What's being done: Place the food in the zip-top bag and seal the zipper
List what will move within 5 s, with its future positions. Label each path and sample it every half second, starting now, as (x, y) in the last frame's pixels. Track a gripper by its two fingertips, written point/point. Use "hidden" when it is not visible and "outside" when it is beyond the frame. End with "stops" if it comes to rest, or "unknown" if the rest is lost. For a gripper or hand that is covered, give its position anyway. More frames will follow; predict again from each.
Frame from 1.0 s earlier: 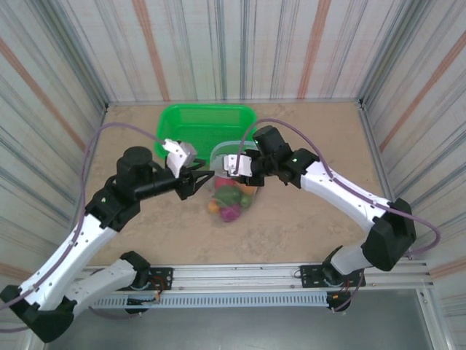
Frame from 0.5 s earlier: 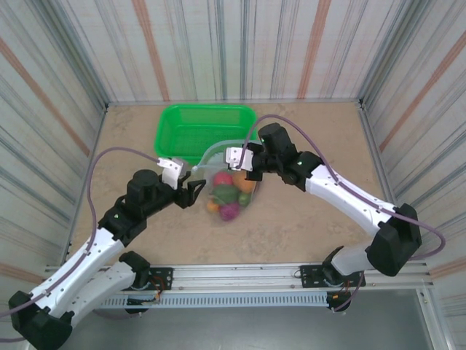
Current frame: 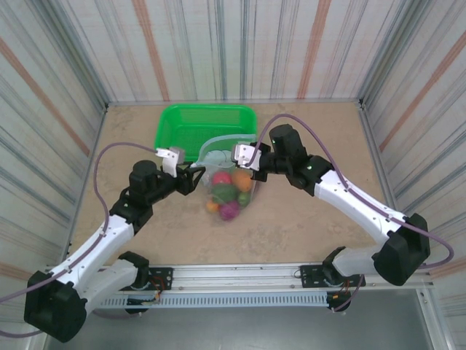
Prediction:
clear zip-top bag of toy food: (229, 180) (229, 179) (229, 179) (224, 179) (225, 186) (225, 193) (226, 198) (227, 198) (228, 198) (226, 197) (224, 196)
robot's left gripper: (193, 164)/(204, 169) (202, 172)/(206, 174) (204, 171)/(204, 171) (215, 158)/(216, 158) (220, 175)/(220, 176) (219, 178)/(219, 178) (220, 179)/(220, 179) (220, 180)/(220, 180) (217, 177)/(219, 182) (217, 178)/(217, 178) (195, 175)/(195, 175)
robot's right gripper: (234, 161)/(234, 161) (236, 158)/(236, 157) (235, 158)/(235, 158) (234, 152)/(236, 143) (220, 180)/(220, 168) (211, 181)/(211, 173) (215, 182)/(215, 177) (218, 183)/(218, 178) (218, 181)/(218, 179) (219, 179)/(219, 177) (229, 180)/(229, 178)

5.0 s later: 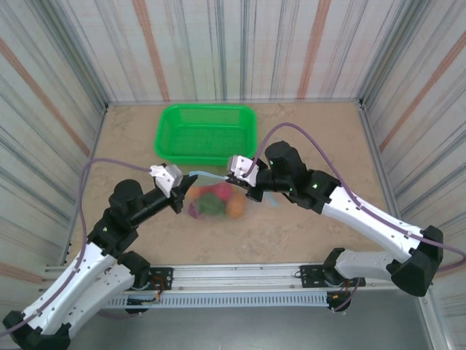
clear zip-top bag of toy food: (224, 196) (227, 204) (230, 211) (232, 218) (234, 213) (236, 201) stops
robot's left gripper: (195, 175)/(195, 175) (169, 174)/(169, 174) (173, 179)/(173, 179) (188, 205)/(188, 205) (198, 176)/(198, 176) (188, 174)/(202, 171) (139, 165)/(167, 162) (137, 182)/(162, 181) (141, 169)/(165, 169) (142, 164)/(166, 164) (143, 164)/(167, 164)
robot's right gripper: (229, 180)/(229, 178) (250, 182)/(251, 180) (265, 180)/(266, 179) (285, 202)/(287, 200) (283, 169)/(289, 167) (277, 160)/(296, 157) (293, 171)/(320, 163) (309, 173)/(335, 173) (313, 170)/(337, 172) (310, 158)/(334, 160) (312, 159)/(335, 161)

